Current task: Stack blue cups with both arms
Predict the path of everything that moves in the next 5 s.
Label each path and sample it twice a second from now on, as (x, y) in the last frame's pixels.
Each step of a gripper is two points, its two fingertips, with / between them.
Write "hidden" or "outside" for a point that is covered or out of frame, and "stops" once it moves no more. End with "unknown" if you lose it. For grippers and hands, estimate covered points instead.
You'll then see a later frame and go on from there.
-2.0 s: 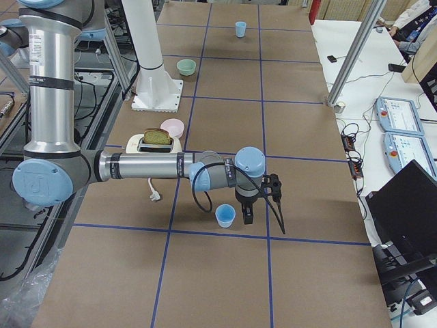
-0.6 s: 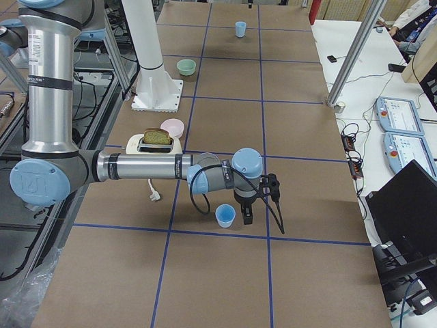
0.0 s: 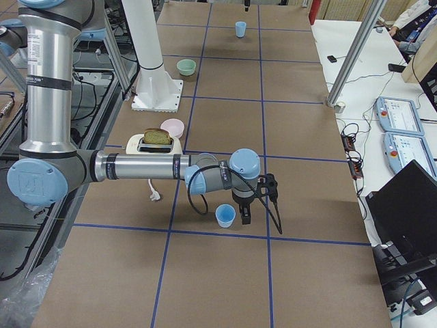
light blue cup: (240, 29) (240, 29) (240, 29) (240, 29) (240, 29) (240, 29) (240, 29) (244, 27) (248, 28) (249, 42) (249, 56)
robot's left gripper: (247, 7)/(245, 12) (245, 10)/(243, 15) (244, 14)/(242, 18) (243, 16)/(241, 21) (241, 20)/(239, 24) (240, 22)/(238, 26) (239, 25)/(239, 26) (241, 24)/(241, 24) (248, 22)/(248, 23) (252, 32)/(252, 33) (247, 51)/(247, 51)
robot's right gripper: (241, 197)/(245, 220) (236, 200)/(239, 222) (233, 200)/(238, 222) (232, 200)/(238, 221) (232, 200)/(238, 221) (232, 201)/(238, 223) (231, 205)/(237, 226) (230, 205)/(237, 226) (229, 206)/(237, 227) (229, 210)/(237, 229) (229, 212)/(237, 229)

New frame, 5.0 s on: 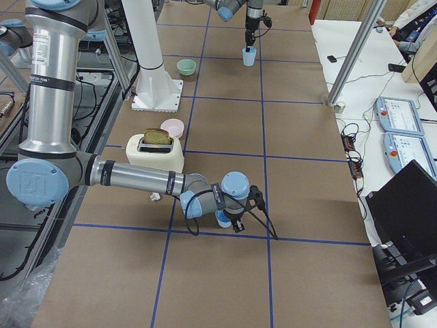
light blue cup: (225, 216) (225, 216) (225, 216) (226, 216) (228, 214) (234, 205) (240, 191) (247, 175) (251, 151) (251, 118) (248, 95)
light blue cup: (249, 57) (246, 64) (242, 71) (240, 78) (238, 83) (238, 88) (238, 91) stops
robot's left gripper: (246, 52)/(247, 52) (242, 63)/(242, 63) (239, 67)/(239, 67) (237, 73)/(237, 73) (236, 79)/(236, 79) (235, 85)/(235, 85) (235, 87)/(235, 87) (235, 86)/(236, 88) (238, 77)/(241, 84) (244, 65)/(247, 71) (254, 50)/(254, 57)
robot's right gripper: (229, 212)/(237, 229) (230, 216)/(234, 227) (229, 218)/(233, 227) (231, 222)/(231, 223) (233, 220)/(234, 220) (240, 210)/(240, 210) (247, 197)/(247, 198) (253, 178)/(253, 179) (262, 157)/(262, 158) (260, 120)/(260, 120) (249, 96)/(249, 96)

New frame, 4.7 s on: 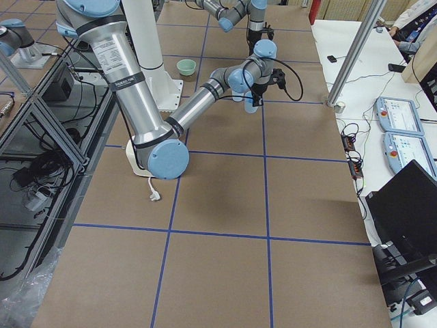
light blue cup: (251, 102) (244, 89) (239, 79) (239, 80) (238, 81) (238, 84) (238, 87) stops
robot's left gripper: (249, 58)/(251, 65) (255, 45)/(255, 52) (256, 40)/(254, 47) (256, 40)/(255, 47) (256, 40)/(255, 47) (256, 40)/(254, 47) (260, 32)/(258, 39) (264, 19)/(260, 26) (264, 9)/(260, 16) (261, 4)/(257, 10) outside/(253, 6)
robot's right gripper: (255, 106)/(255, 107) (245, 88)/(245, 88) (240, 81)/(240, 81) (239, 81)/(239, 82) (239, 82)/(239, 82) (239, 78)/(240, 85) (243, 77)/(244, 89) (260, 85)/(261, 98) (278, 100)/(280, 114) (279, 127)/(283, 143) (268, 149)/(275, 167)

